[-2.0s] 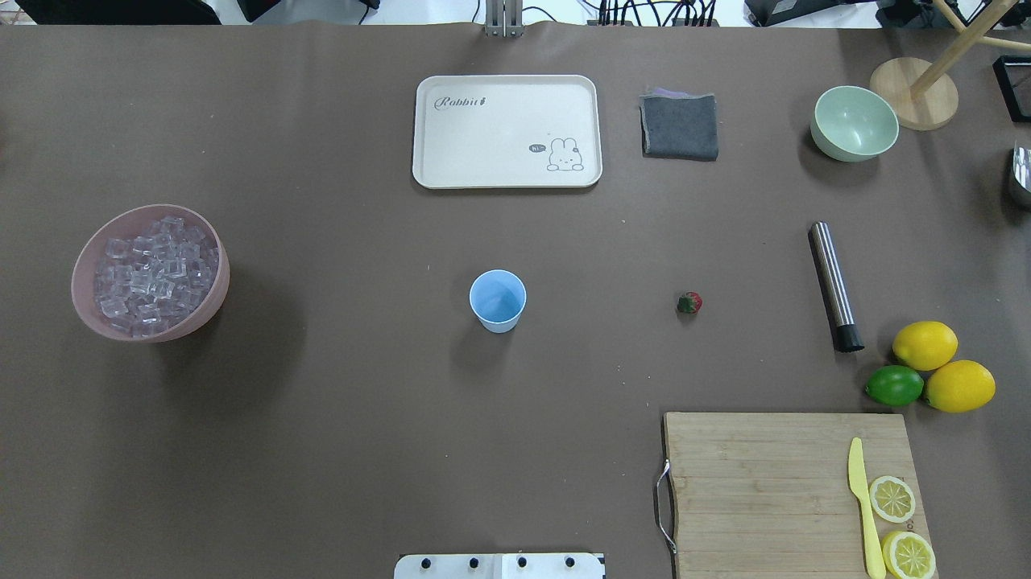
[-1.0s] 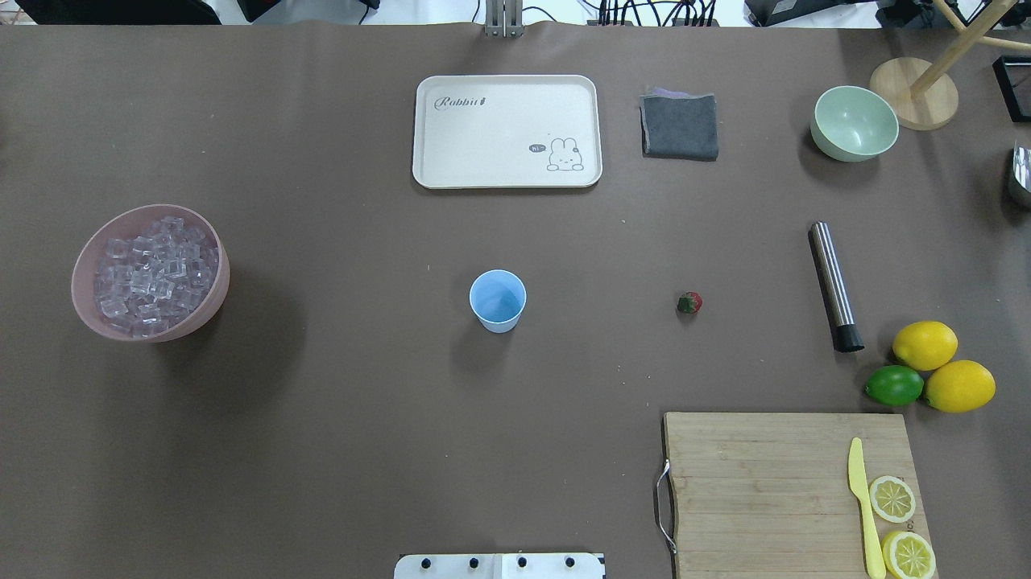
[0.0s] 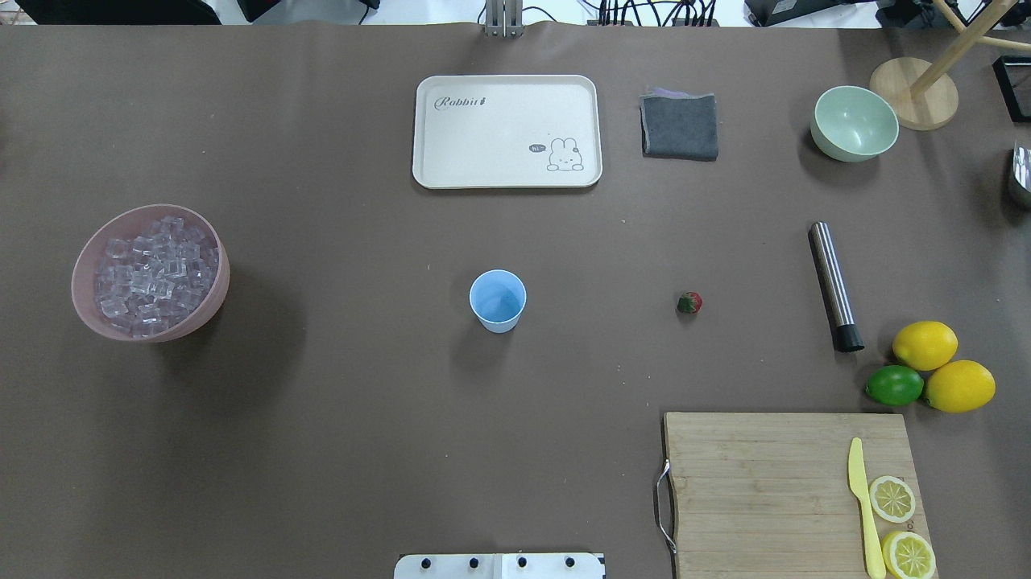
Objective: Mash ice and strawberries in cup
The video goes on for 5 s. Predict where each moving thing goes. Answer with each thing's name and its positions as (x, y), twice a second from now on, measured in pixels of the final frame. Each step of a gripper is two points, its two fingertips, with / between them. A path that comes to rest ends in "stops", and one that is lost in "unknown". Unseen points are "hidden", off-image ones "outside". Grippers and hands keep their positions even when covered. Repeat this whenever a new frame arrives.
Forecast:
clear ice cube: (142, 283) (142, 283) (142, 283) (142, 283) (142, 283) (142, 283) (142, 283) (142, 283) (141, 278) (163, 261) (267, 247)
robot's left gripper: outside outside outside outside outside/(59, 202) (88, 242)/(151, 250) (118, 267)/(174, 277) (131, 275)/(164, 282) (141, 275)/(159, 279) (145, 252)/(163, 254) (270, 237)/(288, 237)

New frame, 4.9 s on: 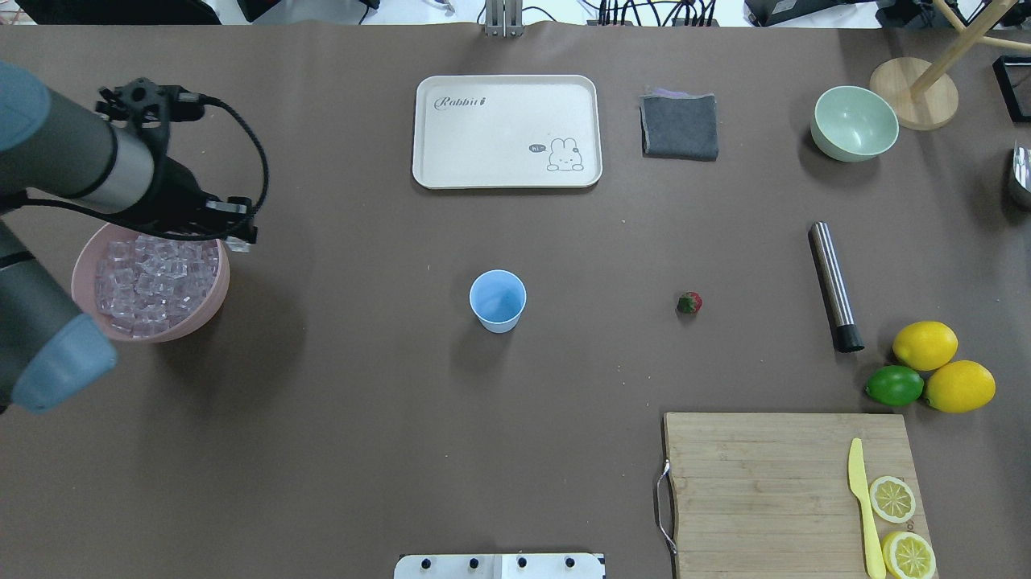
clear ice cube: (238, 243) (399, 269) (485, 290) (501, 298) stops
robot's left gripper: (241, 235)/(258, 235) (399, 264)/(418, 263) (489, 290)/(507, 289) (489, 293)/(508, 293) (459, 286)/(521, 287) (330, 255)/(396, 262) (167, 244)/(233, 262) (123, 263)/(183, 278) (121, 277)/(176, 288) (139, 300)/(183, 308) (143, 305)/(180, 312)

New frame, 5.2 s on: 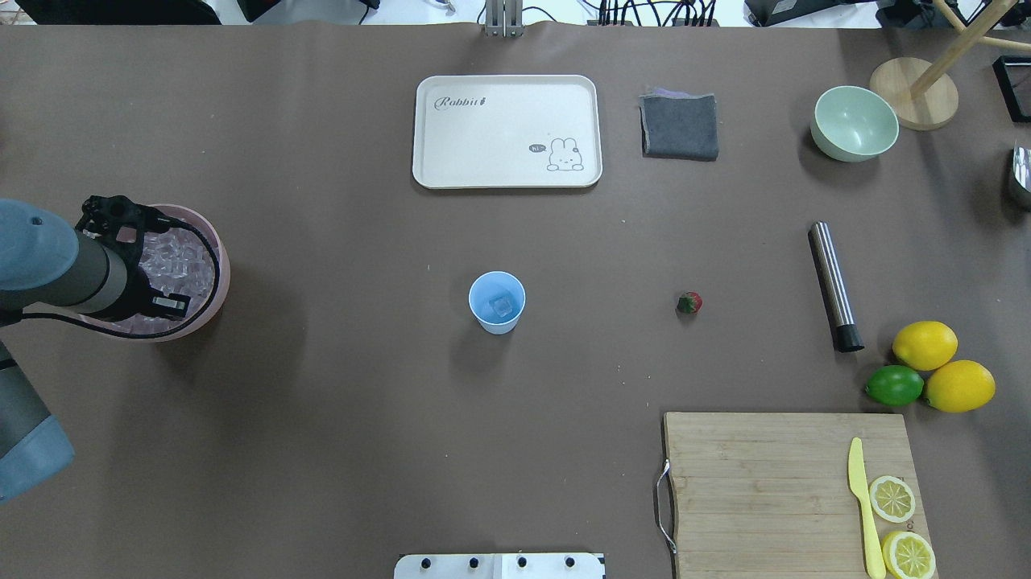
clear ice cube: (169, 309) (165, 306) (190, 256) (342, 250) (471, 275) (493, 282) (492, 294) (492, 306) stops
robot's left gripper: (144, 306)/(179, 312) (151, 303)/(168, 306) (179, 253)/(197, 256) (349, 247)/(368, 247) (468, 273)/(486, 273) (485, 287)/(503, 287) (455, 274)/(519, 276) (343, 214)/(403, 232) (184, 173)/(242, 211) (97, 209)/(152, 250) (84, 243)/(140, 279)
robot's right gripper: outside outside outside outside outside outside outside outside outside (1012, 262)/outside (1005, 263)/outside

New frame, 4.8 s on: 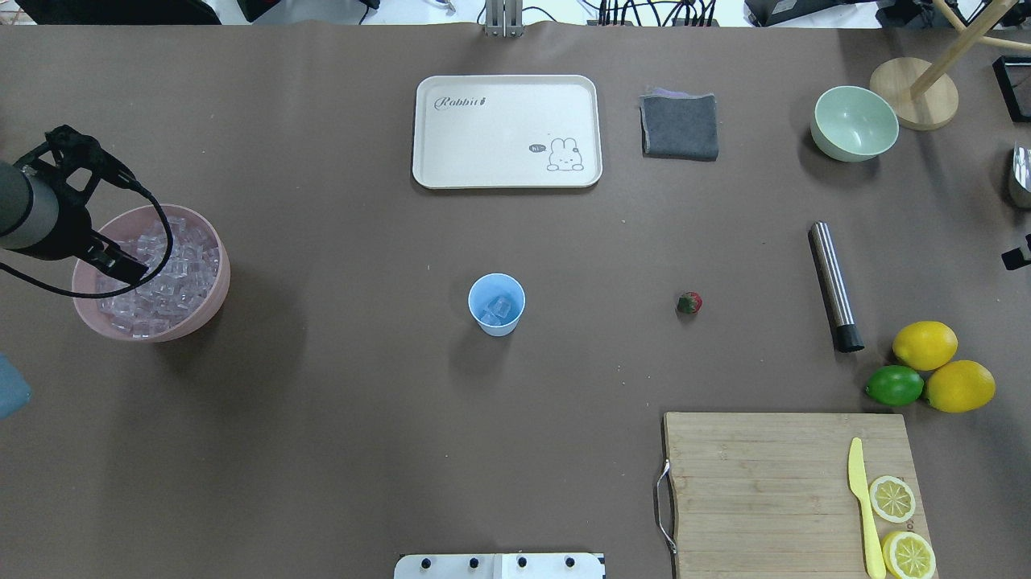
clear ice cube: (126, 318) (126, 318) (126, 318) (126, 318) (126, 318) (122, 313) (117, 305) (136, 295) (277, 277) (410, 270) (478, 289)
robot's left gripper: (84, 229)/(140, 267) (92, 259)/(147, 292) (103, 276)/(150, 305) (101, 280)/(142, 310) (101, 284)/(140, 312) (108, 290)/(137, 311) (117, 294)/(133, 306) (116, 265)/(132, 278) (235, 231)/(253, 239) (407, 268)/(427, 272) (477, 290)/(496, 293)

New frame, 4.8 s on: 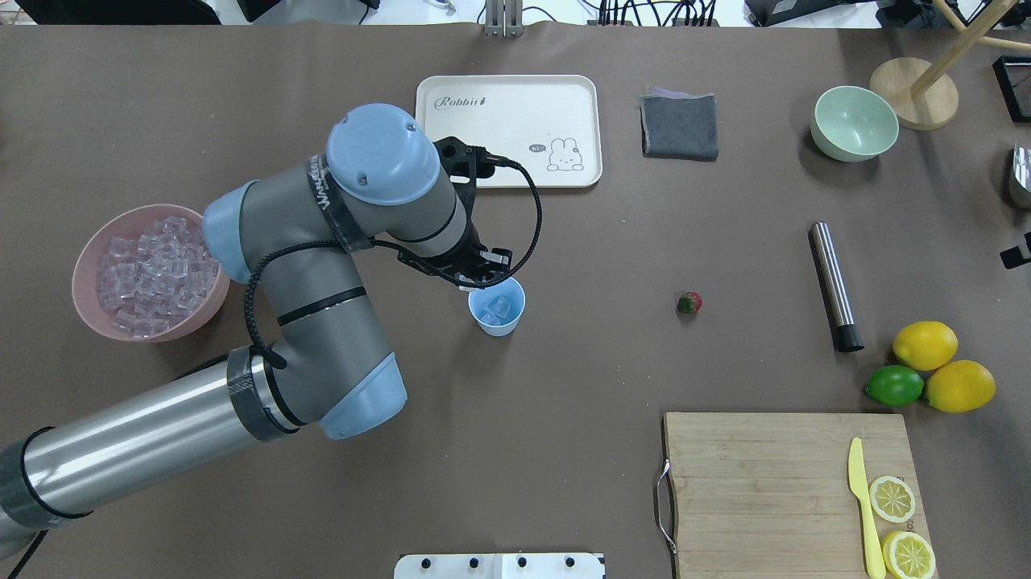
clear ice cube: (472, 283) (485, 297) (498, 309) stops
red strawberry: (689, 304) (689, 304) (689, 304) (689, 304) (689, 304) (689, 304) (689, 304) (689, 304) (687, 302) (656, 278) (591, 260)
robot's left gripper: (461, 279)/(481, 282) (484, 301)/(503, 304) (475, 301)/(521, 308) (413, 251)/(476, 261) (292, 226)/(354, 241) (173, 206)/(235, 226) (133, 215)/(196, 234) (124, 212)/(188, 230) (123, 211)/(187, 229) (116, 210)/(180, 228) (51, 184)/(114, 209)
robot's right gripper: (1004, 261)/outside (1004, 261)/outside (1004, 260)/outside (962, 233)/(1015, 234) (866, 225)/(921, 230) (734, 260)/(790, 263) (671, 302)/(725, 302) (668, 308)/(711, 307) (676, 303)/(704, 302) (662, 281)/(681, 280) (570, 253)/(592, 256)

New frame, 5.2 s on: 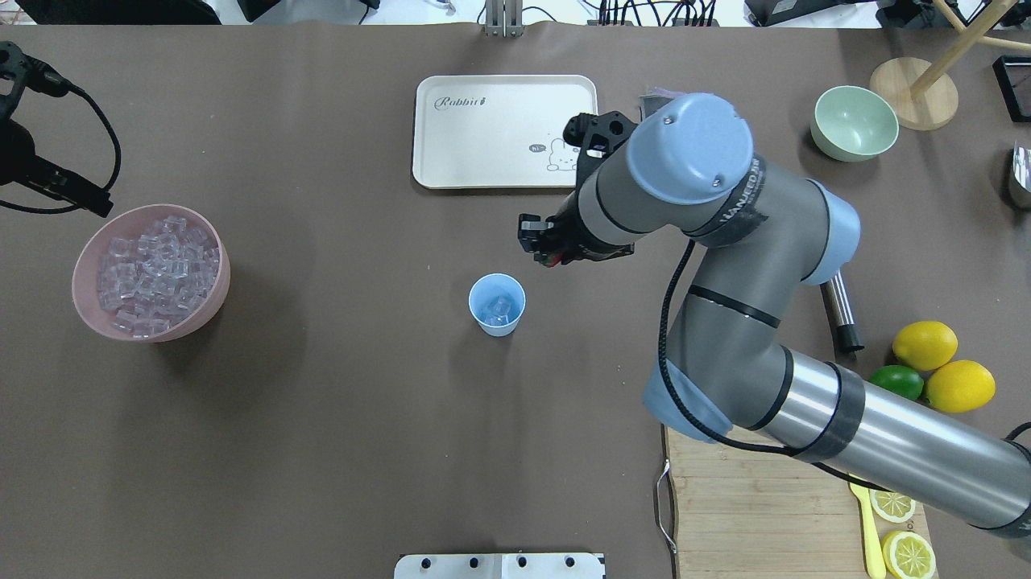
red strawberry: (549, 256) (504, 269) (497, 280) (495, 292) (493, 301) stops
steel muddler with black tip: (834, 286) (834, 286) (834, 286) (834, 286) (834, 286) (834, 286) (834, 286) (834, 286) (834, 286) (834, 286) (827, 260)
robot's left gripper: (43, 182)/(105, 208) (44, 179)/(107, 205) (45, 179)/(107, 205) (46, 177)/(109, 203) (21, 164)/(86, 189) outside/(53, 177) outside/(16, 189) outside outside stops
robot's right gripper: (530, 256)/(553, 259) (487, 268)/(510, 271) (481, 279)/(511, 282) (470, 275)/(535, 282) (572, 226)/(636, 234) (724, 199)/(786, 200) (820, 201)/(880, 198) (819, 218)/(875, 214) (794, 240)/(848, 237) (806, 252)/(839, 250) (801, 227)/(818, 226)

